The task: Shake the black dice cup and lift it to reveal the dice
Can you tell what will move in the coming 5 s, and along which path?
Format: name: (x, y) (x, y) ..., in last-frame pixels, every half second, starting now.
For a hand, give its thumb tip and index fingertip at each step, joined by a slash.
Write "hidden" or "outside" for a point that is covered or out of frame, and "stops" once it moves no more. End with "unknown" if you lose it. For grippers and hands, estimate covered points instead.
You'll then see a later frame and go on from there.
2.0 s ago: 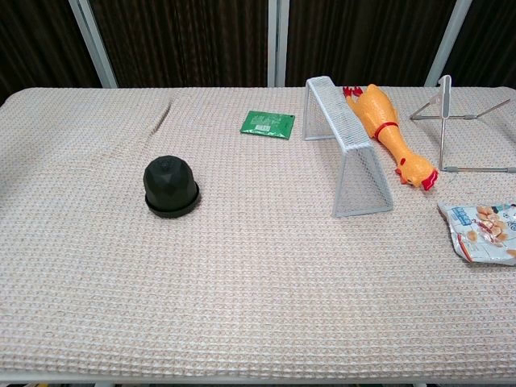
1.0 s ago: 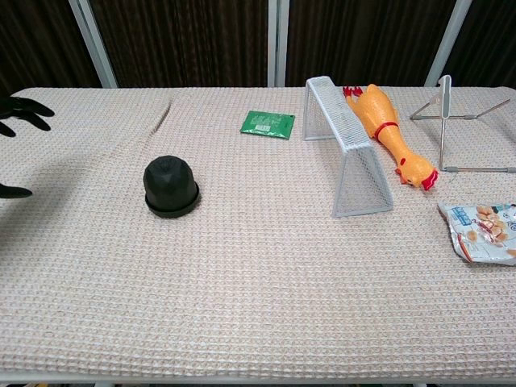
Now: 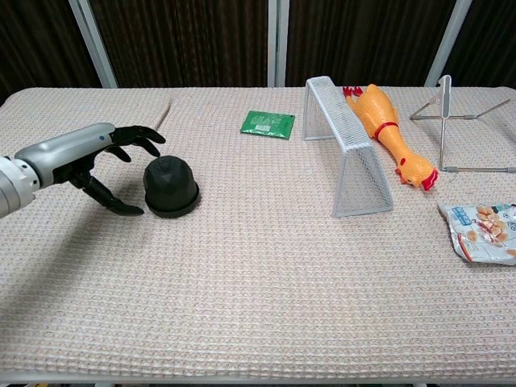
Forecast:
black dice cup: (169, 184) (169, 184) (169, 184) (169, 179) (162, 164) (128, 122) (94, 25) (102, 96) hidden (115, 34) (172, 59)
black round dice tray: (173, 198) (173, 198) (173, 198) (172, 193) (166, 178) (133, 138) (102, 35) (106, 114) hidden (122, 55) (178, 80)
five-fingered robot hand: (143, 212)/(164, 142) (163, 222)/(185, 155) (171, 221)/(189, 156) (172, 214)/(189, 155) (166, 198)/(177, 143) (134, 158)/(141, 99) (101, 55)/(110, 18) (105, 132)/(114, 71) outside (119, 79)/(134, 6) (170, 107)/(189, 27)

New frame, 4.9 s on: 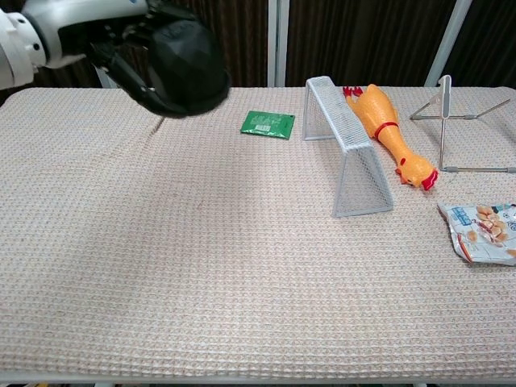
black dice cup: (185, 63) (118, 44) (173, 80) (142, 70) (183, 86) (119, 52) (184, 92) (172, 66) (117, 49) (149, 128) (142, 163)
black round dice tray: (192, 85) (122, 61) (176, 99) (146, 88) (189, 107) (125, 70) (190, 114) (177, 87) (124, 70) (154, 146) (146, 177)
five-fingered robot hand: (184, 114)/(203, 29) (115, 82)/(131, 18) (169, 123)/(189, 50) (141, 110)/(155, 41) (183, 134)/(198, 49) (121, 91)/(132, 24) (184, 140)/(198, 57) (172, 112)/(188, 35) (120, 91)/(133, 23) (151, 169)/(162, 99) (144, 194)/(156, 137)

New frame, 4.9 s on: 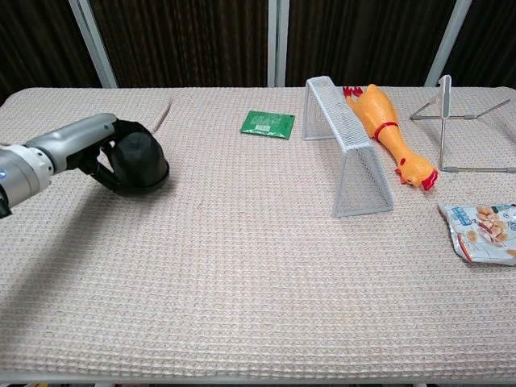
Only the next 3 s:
black dice cup: (139, 160) (153, 178) (153, 178) (156, 174) (143, 128) (119, 135) (119, 146)
black round dice tray: (143, 173) (158, 191) stops
five-fingered robot hand: (141, 192)/(152, 138) (155, 202)/(170, 133) (152, 197)/(170, 126) (160, 185)/(174, 127) (149, 140)/(161, 79) (114, 144)/(120, 83) (77, 114)/(86, 40)

